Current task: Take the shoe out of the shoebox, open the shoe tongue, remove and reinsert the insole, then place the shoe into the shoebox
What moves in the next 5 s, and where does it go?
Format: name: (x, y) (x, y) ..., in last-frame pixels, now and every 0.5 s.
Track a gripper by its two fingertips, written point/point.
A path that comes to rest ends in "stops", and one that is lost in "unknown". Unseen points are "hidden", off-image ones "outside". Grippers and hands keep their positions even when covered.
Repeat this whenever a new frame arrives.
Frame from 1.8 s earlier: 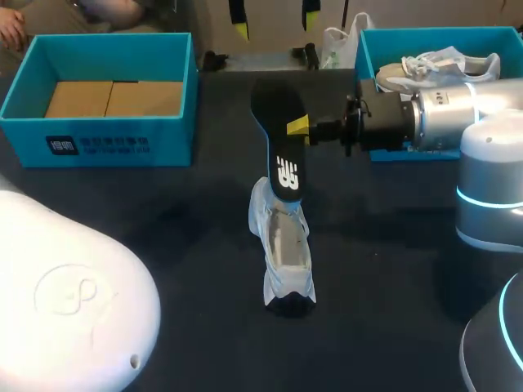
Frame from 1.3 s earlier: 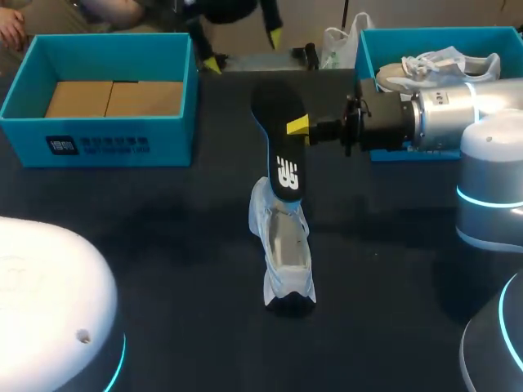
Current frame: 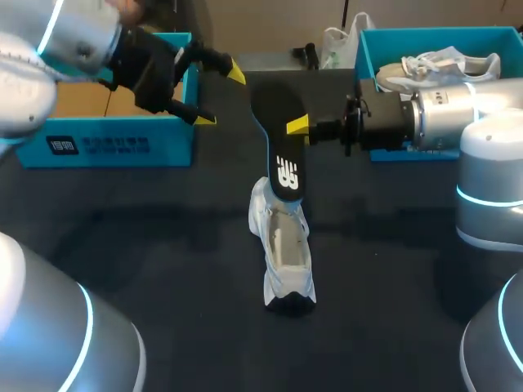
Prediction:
black insole: (281, 137) (281, 137) (281, 137) (281, 137) (281, 137) (281, 136) (280, 135) (274, 148) (262, 171) (264, 183) (265, 195)
robot's left gripper: (242, 84)/(216, 120) (238, 92)/(227, 131) (251, 98)/(248, 135) (269, 101)/(269, 129) (281, 107)/(280, 121) (285, 115)/(284, 120) (285, 118)/(285, 120) (277, 124)/(276, 126) (267, 154)/(266, 156) (260, 158)/(259, 161) (268, 167)/(267, 169)
robot's right gripper: (287, 132)/(287, 133) (287, 132)/(287, 133) (287, 132)/(287, 133) (287, 132)/(287, 133) (287, 132)/(287, 133) (287, 132)/(287, 133) (287, 131)/(287, 132) (310, 136)/(311, 145) (324, 129)/(325, 131) (330, 136)/(341, 120) (335, 150)/(342, 114)

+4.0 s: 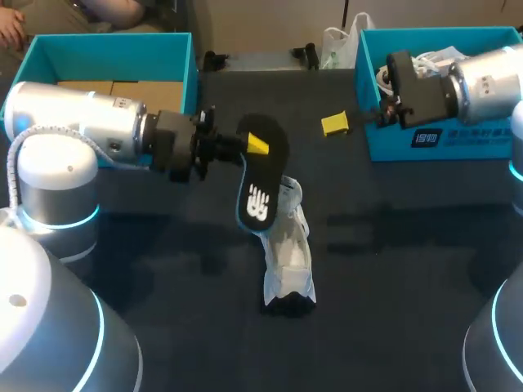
black insole: (262, 171) (264, 183) (265, 195) (266, 210) (265, 235) (265, 245) (264, 252) (268, 256) (272, 261) (273, 265) (273, 265)
robot's left gripper: (267, 154)/(266, 156) (260, 158)/(259, 161) (268, 167)/(267, 169) (279, 195)/(278, 198) (276, 215)/(275, 218) (276, 233)/(276, 237) (275, 240)/(275, 243) (278, 248)/(278, 251) (284, 249)/(283, 252) (283, 254)/(283, 257) (283, 255)/(283, 258)
robot's right gripper: (324, 129)/(325, 131) (330, 136)/(341, 120) (335, 150)/(342, 114) (348, 172)/(343, 131) (352, 189)/(345, 146) (349, 215)/(338, 173) (346, 224)/(336, 182) (335, 257)/(326, 216) (337, 266)/(331, 226) (324, 274)/(318, 235) (318, 272)/(314, 233)

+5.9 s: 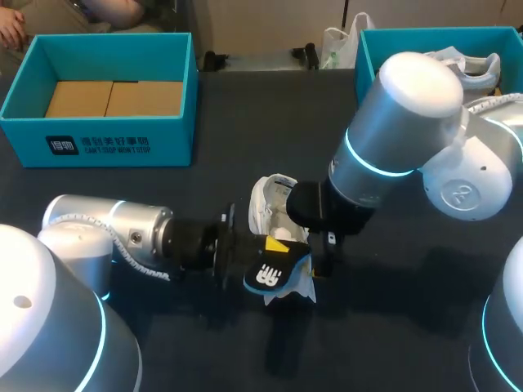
black insole: (277, 263) (278, 255) (278, 254) (278, 255) (279, 253) (279, 251) (281, 250) (284, 249) (287, 248) (290, 246) (291, 248)
robot's left gripper: (287, 254)/(287, 257) (289, 248)/(289, 251) (295, 249)/(294, 252) (289, 253)/(289, 256) (290, 251)/(289, 254) (290, 249)/(290, 251) (287, 250)/(287, 252) (291, 247)/(291, 250) (290, 245)/(289, 248) (293, 242)/(293, 245) (290, 247)/(289, 249)

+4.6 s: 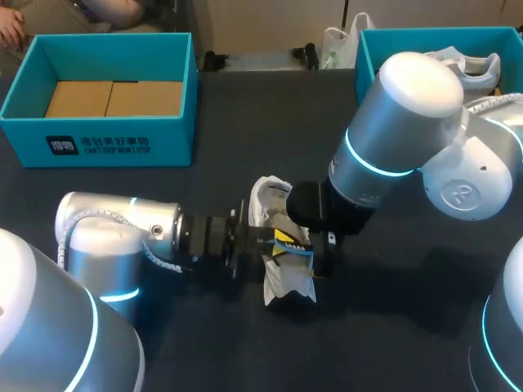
robot's left gripper: (292, 244)/(292, 246) (291, 247)/(290, 249) (296, 245)/(295, 253) (301, 249)/(301, 253) (297, 246)/(297, 249) (297, 240)/(297, 242) (301, 239)/(300, 245) (302, 248)/(302, 251) (300, 246)/(299, 248) (302, 240)/(302, 247) (300, 250)/(300, 253)

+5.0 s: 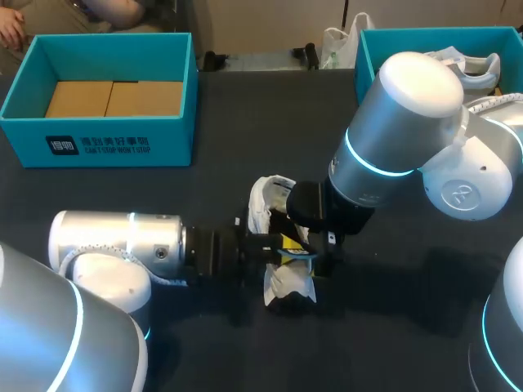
robot's left gripper: (300, 250)/(300, 253) (298, 245)/(297, 247) (304, 248)/(303, 253) (303, 256)/(303, 258) (300, 248)/(300, 251) (298, 240)/(296, 256) (295, 248)/(295, 254) (291, 245)/(290, 248) (297, 243)/(295, 254) (296, 255)/(295, 258) (293, 250)/(293, 253)

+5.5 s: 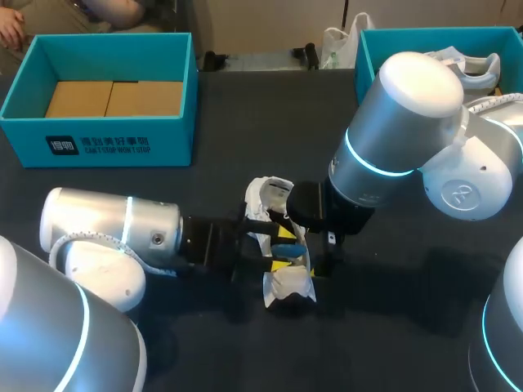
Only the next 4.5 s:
robot's left gripper: (294, 240)/(289, 262) (291, 250)/(289, 258) (293, 247)/(292, 254) (292, 242)/(286, 261) (282, 237)/(272, 257) (258, 221)/(246, 238) (247, 210)/(232, 222) (235, 206)/(234, 206) (242, 209)/(241, 209) (266, 221)/(265, 221)
robot's right gripper: (315, 275)/(314, 235) (315, 275)/(314, 235) (315, 275)/(314, 235) (320, 269)/(318, 229) (364, 251)/(360, 212) (380, 251)/(376, 212) (409, 241)/(409, 204) (416, 245)/(416, 207) stops

